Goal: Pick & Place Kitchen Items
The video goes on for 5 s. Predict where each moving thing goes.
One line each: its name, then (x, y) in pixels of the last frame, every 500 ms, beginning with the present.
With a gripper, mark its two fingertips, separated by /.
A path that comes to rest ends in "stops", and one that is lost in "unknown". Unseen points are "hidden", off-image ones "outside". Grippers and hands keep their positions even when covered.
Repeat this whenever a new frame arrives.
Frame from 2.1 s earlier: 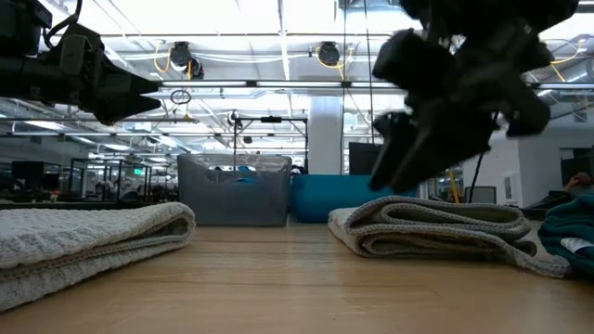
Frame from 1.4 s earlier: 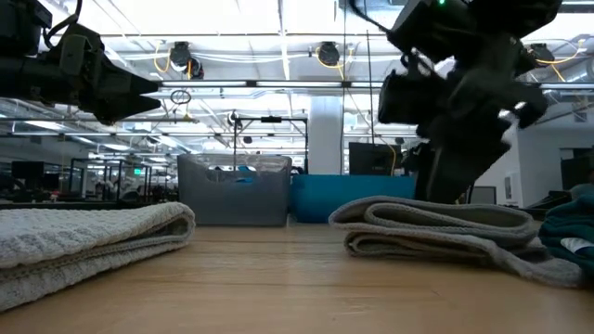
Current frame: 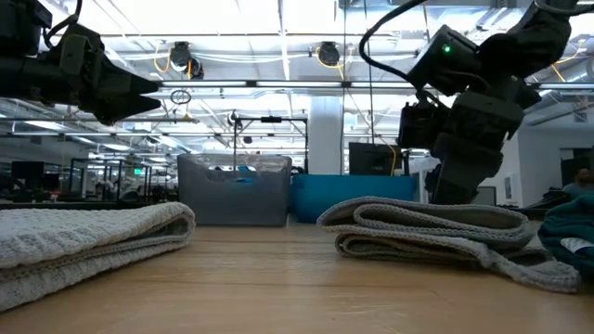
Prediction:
grey folded knit towel: (436, 235) (435, 235) (438, 236) (439, 234) (418, 222) (365, 185) (344, 148) (364, 148) (361, 157) (357, 166) (354, 168)
robot's right gripper: (428, 197)/(425, 211) (427, 197)/(423, 211) (419, 210)/(416, 213) (414, 209)/(413, 210) (374, 184)/(374, 184) (351, 137)/(350, 137) (366, 58)/(366, 58) (370, 94)/(370, 94) (351, 123)/(351, 123) (344, 152)/(344, 152) (343, 153)/(343, 153)

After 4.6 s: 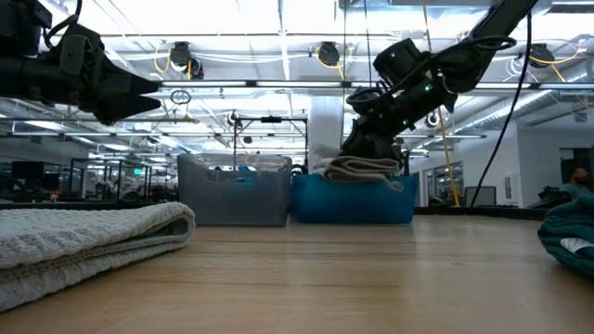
grey folded knit towel: (356, 168) (354, 168) (351, 169) (349, 169) (348, 179) (347, 184) stops
robot's right gripper: (343, 153)/(343, 153) (343, 153)/(343, 153) (342, 152)/(342, 152) (342, 148)/(341, 148) (339, 165)/(339, 165) stops

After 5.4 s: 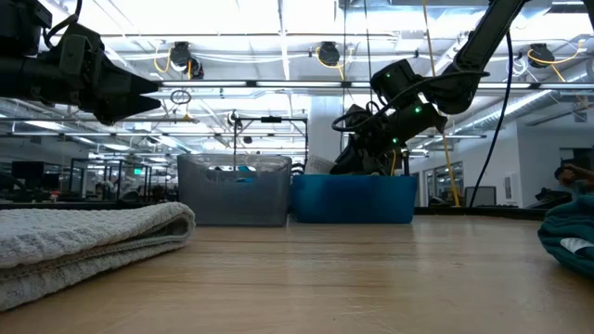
teal cloth napkin with tag: (579, 236) (579, 236) (579, 236) (579, 236) (579, 236) (579, 236) (579, 236) (579, 236) (579, 236) (571, 241) (523, 244)
robot's right gripper: (339, 164)/(339, 164) (339, 166)/(339, 162) (339, 167)/(339, 160) (333, 161)/(335, 157) (316, 152)/(317, 148) (301, 136)/(301, 133) (300, 70)/(297, 73) outside outside/(520, 11) outside/(590, 201) (459, 220)/(440, 213)

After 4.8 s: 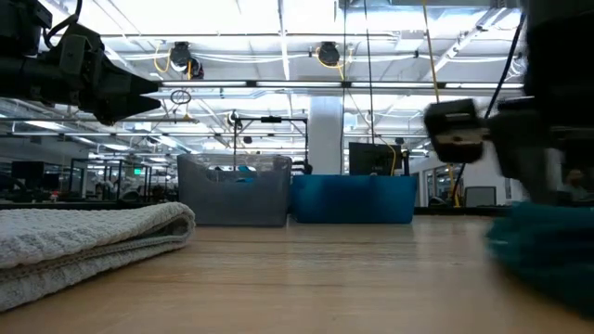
teal cloth napkin with tag: (559, 250) (470, 235) (470, 235) (470, 235) (469, 235) (469, 235) (465, 229) (445, 213) (415, 192) (385, 172) (369, 160)
robot's right gripper: (554, 226)/(519, 222) (410, 153)/(398, 148) (455, 100)/(440, 122) (471, 184)/(458, 211) (467, 185)/(455, 218) (450, 203)/(443, 215) (447, 210)/(447, 211) (412, 150)/(412, 150) (401, 104)/(401, 104) (393, 105)/(393, 105) (388, 109)/(388, 109)

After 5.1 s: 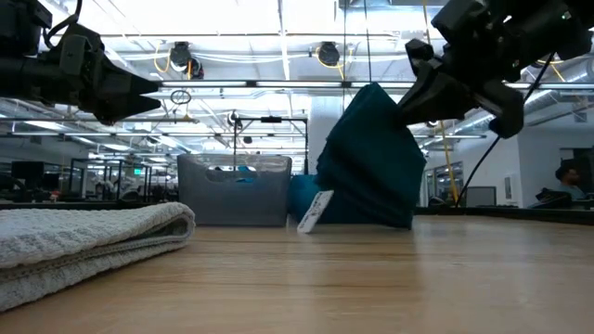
teal cloth napkin with tag: (370, 161) (359, 116) (363, 108) (361, 103) (359, 99) (359, 91) (353, 71) (346, 56) hidden hidden hidden
robot's right gripper: (388, 110)/(388, 110) (381, 77)/(381, 77) (383, 67)/(383, 66) (381, 61)/(381, 61) (381, 61)/(381, 61) (380, 51)/(380, 51) (377, 40)/(377, 40) (371, 28)/(371, 28) outside outside outside

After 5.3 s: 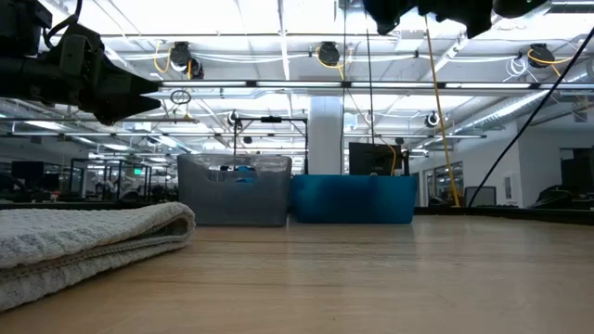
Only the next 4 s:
teal cloth napkin with tag: (382, 2) (348, 109) (351, 129) (378, 122) (405, 115) (419, 118) (377, 160) (352, 154) (344, 163)
robot's right gripper: outside (361, 75)/(361, 75) (363, 96)/(363, 96) (384, 77)/(384, 77) (390, 86)/(390, 86) (405, 67)/(405, 67) (370, 119)/(370, 119) (348, 121)/(348, 121) (345, 145)/(345, 145)

